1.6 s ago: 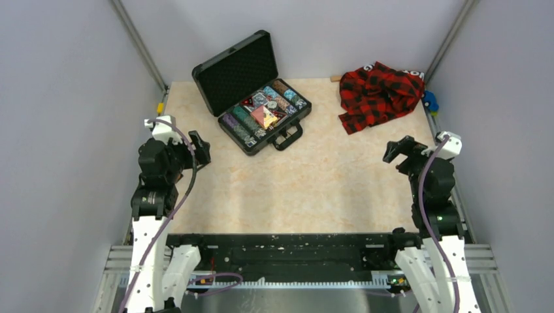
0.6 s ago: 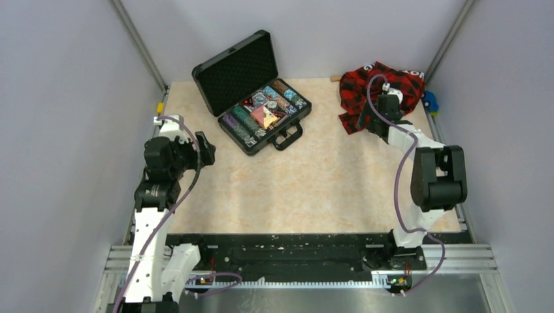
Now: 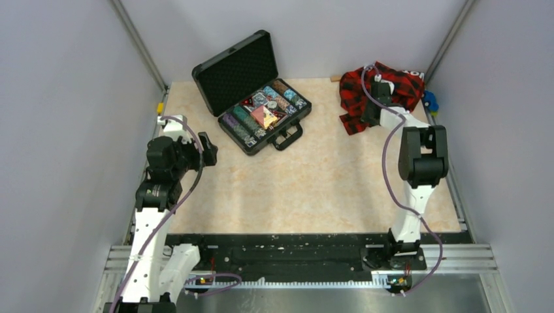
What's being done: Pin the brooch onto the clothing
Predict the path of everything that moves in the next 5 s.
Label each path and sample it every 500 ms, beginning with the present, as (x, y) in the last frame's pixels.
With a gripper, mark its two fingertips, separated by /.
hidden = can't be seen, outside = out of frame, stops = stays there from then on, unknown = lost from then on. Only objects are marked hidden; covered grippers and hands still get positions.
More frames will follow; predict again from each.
red and black plaid shirt: (379, 95) (350, 145) (321, 196) (320, 197) (320, 197) (320, 127) (339, 124) (318, 157) (306, 165) (306, 165) (300, 130)
robot's left gripper: (190, 150)/(215, 147) (202, 150)/(225, 151) (238, 157)/(256, 162) (263, 191)/(280, 191) (272, 205)/(272, 205) (213, 93)/(213, 93) (211, 95)/(211, 95) (207, 101)/(207, 101) (207, 124)/(207, 124) (205, 123)/(205, 123) (174, 81)/(174, 81)
robot's right gripper: (365, 120)/(366, 120) (317, 141)/(317, 140) (317, 152)/(342, 149) (305, 189)/(324, 182) (320, 187)/(320, 187) (402, 66)/(402, 66) (420, 76)/(420, 76) (371, 100)/(393, 102) (333, 177)/(354, 177) (331, 172)/(344, 171) (358, 100)/(359, 100)

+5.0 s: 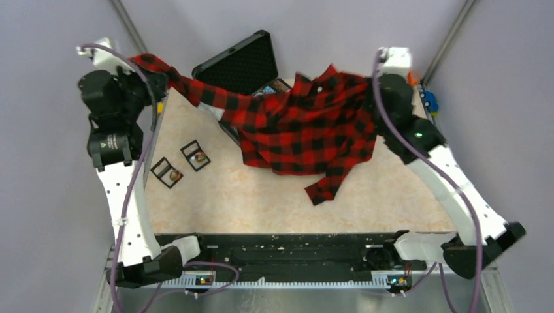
red and black plaid shirt: (299, 124) (320, 110) (342, 96) (364, 77) (358, 100) (345, 143) stops
robot's left gripper: (165, 75)/(165, 75) (147, 65)/(147, 65) (194, 65)/(194, 65) (215, 14)/(215, 14) (216, 67)/(222, 64) (202, 95)/(222, 89) (203, 143)/(225, 139) (196, 148)/(218, 144) stops
robot's right gripper: (370, 88)/(371, 88) (462, 65)/(462, 65) (427, 73)/(428, 73) (475, 17)/(475, 17) (424, 120)/(437, 128) (395, 138)/(415, 149) (323, 186)/(339, 183) (317, 196)/(331, 190) (324, 185)/(324, 185) (325, 157)/(328, 156) (313, 163)/(328, 155)

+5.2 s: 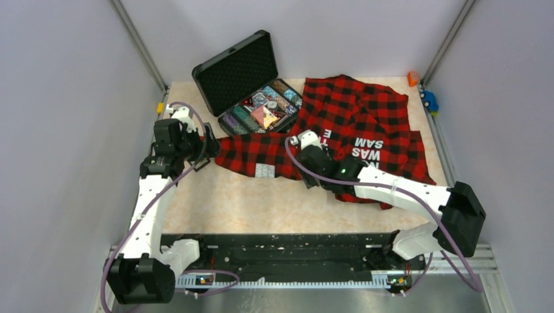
robot's right gripper: (307, 176)/(319, 169) (315, 191)/(321, 188) (336, 176)/(342, 174) (334, 175)/(340, 173) (332, 178)/(337, 176) (329, 178)/(334, 176) (329, 179)/(329, 178) (328, 179)/(328, 179) (320, 184)/(320, 184) (324, 191)/(328, 189) (328, 185)/(333, 182)

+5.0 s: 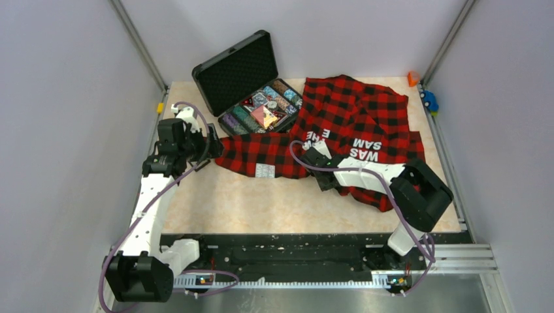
red and black plaid shirt: (345, 144) (345, 144) (345, 145) (343, 156) stops
robot's left gripper: (200, 150)/(223, 147) (200, 150)/(223, 147) (201, 150)/(223, 147) (201, 150)/(224, 147) (208, 151)/(230, 148) (253, 160)/(272, 158) (238, 161)/(260, 157) (247, 168)/(252, 167) (240, 166)/(240, 166) (238, 166)/(238, 166) (230, 152)/(246, 148)
robot's right gripper: (328, 184)/(333, 182) (329, 183)/(330, 183) (329, 185)/(329, 185) (321, 225)/(321, 225) (303, 207)/(317, 199) (329, 170)/(348, 171) (335, 172)/(353, 174) (347, 176)/(366, 181) (360, 174)/(378, 183) (361, 168)/(379, 177) (360, 162)/(378, 169)

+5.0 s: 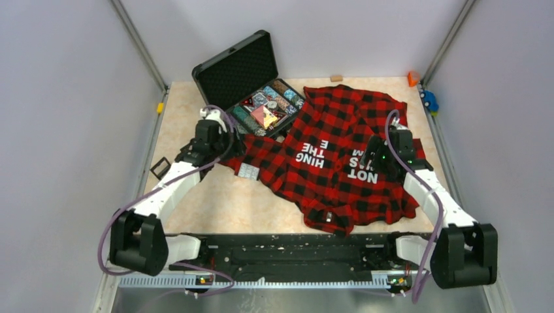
robot's left gripper: (229, 151)/(245, 147) (194, 159)/(202, 152) (194, 163)/(198, 160) (194, 163)/(198, 159) (193, 160)/(197, 156) (193, 158)/(197, 154) (194, 157)/(197, 154) (194, 151)/(194, 151) (193, 157)/(195, 155) (192, 155)/(198, 150) (195, 154)/(200, 149)
robot's right gripper: (360, 160)/(378, 167) (356, 152)/(374, 157) stops

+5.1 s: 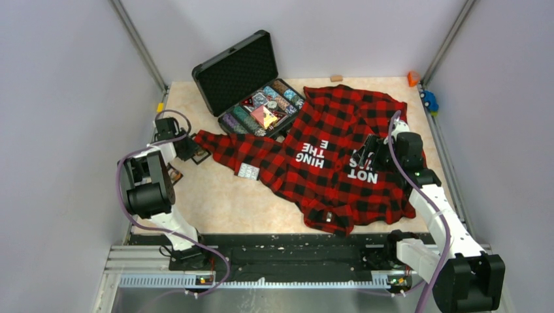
round gold brooch: (199, 152) (198, 150) (200, 150) (200, 150) (200, 150) (200, 150) (197, 147) (220, 153) (244, 159) (268, 173) (275, 178)
robot's left gripper: (195, 153)/(200, 149) (198, 149)/(199, 148) (197, 145)/(198, 145) (195, 149)/(199, 146) (198, 151)/(201, 148) (200, 150)/(202, 147) (202, 144)/(202, 144) (198, 145)/(198, 145) (240, 158)/(240, 158) (263, 172)/(263, 172) (270, 176)/(270, 176)
robot's right gripper: (353, 155)/(370, 159) (353, 155)/(370, 159) (353, 155)/(370, 159) (353, 155)/(370, 159) (353, 156)/(370, 159) (353, 156)/(370, 159) (352, 156)/(370, 159) (351, 156)/(368, 160) (325, 166)/(336, 167) (300, 174)/(304, 171) (282, 184)/(284, 178)

